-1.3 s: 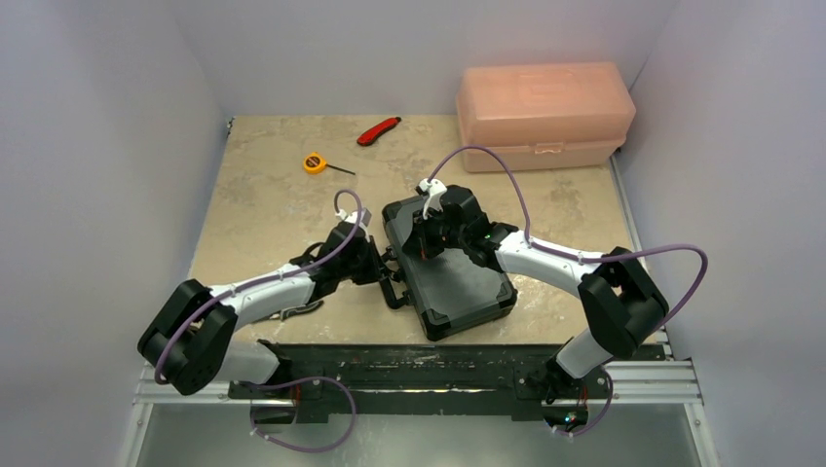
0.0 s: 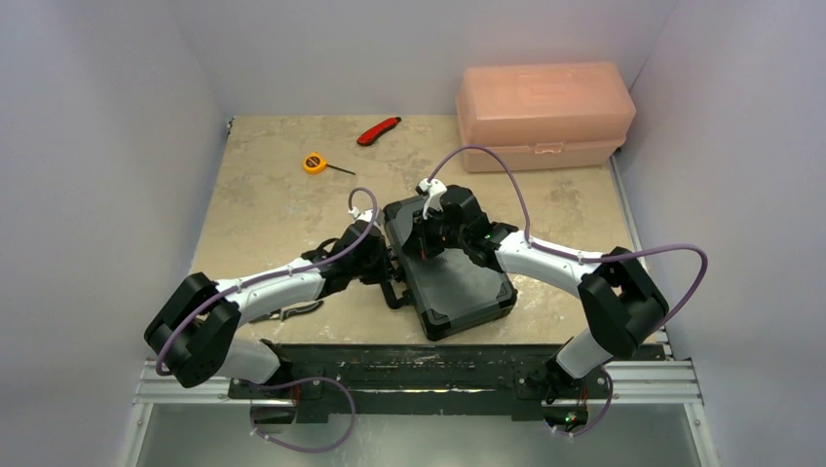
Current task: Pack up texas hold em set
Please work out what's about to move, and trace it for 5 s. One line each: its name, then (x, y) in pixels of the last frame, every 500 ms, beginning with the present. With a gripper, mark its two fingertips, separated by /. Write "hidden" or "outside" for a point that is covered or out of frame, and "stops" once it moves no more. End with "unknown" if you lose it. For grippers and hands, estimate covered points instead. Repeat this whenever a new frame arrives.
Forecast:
robot's left gripper: (398, 274)/(398, 274) (397, 275)/(397, 275) (393, 279)/(393, 279) (392, 281)/(392, 281) (394, 275)/(394, 275) (395, 278)/(395, 278) (398, 279)/(398, 279) (390, 270)/(390, 270) (361, 267)/(376, 265) (311, 263)/(348, 262) (264, 242)/(309, 245)
robot's right gripper: (405, 250)/(405, 250) (405, 250)/(405, 250) (405, 250)/(405, 250) (405, 250)/(405, 250) (405, 250)/(405, 250) (405, 250)/(405, 250) (405, 250)/(405, 250) (407, 253)/(407, 253) (421, 261)/(429, 258) (423, 235)/(453, 219) (454, 202)/(489, 191)

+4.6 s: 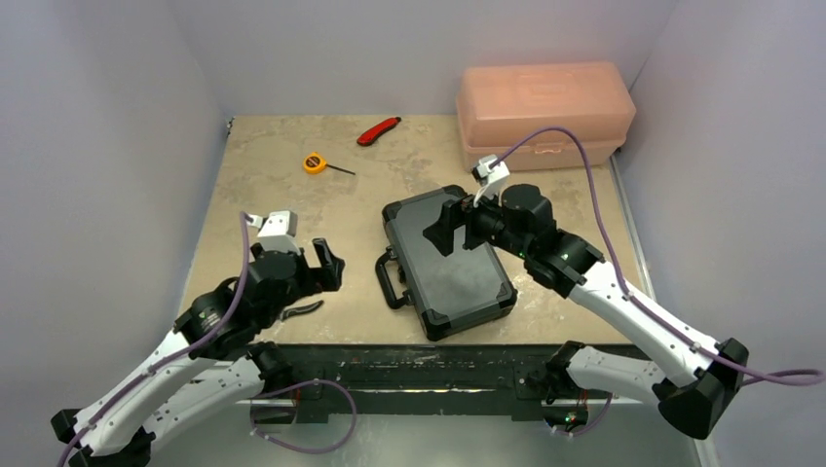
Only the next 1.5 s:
robot's left gripper: (305, 263)/(343, 262) (258, 240)/(304, 243) (248, 249)/(294, 253) (241, 250)/(288, 251)
robot's right gripper: (426, 230)/(456, 215) (459, 200)/(495, 189) (479, 195)/(516, 187) (473, 193)/(510, 186)

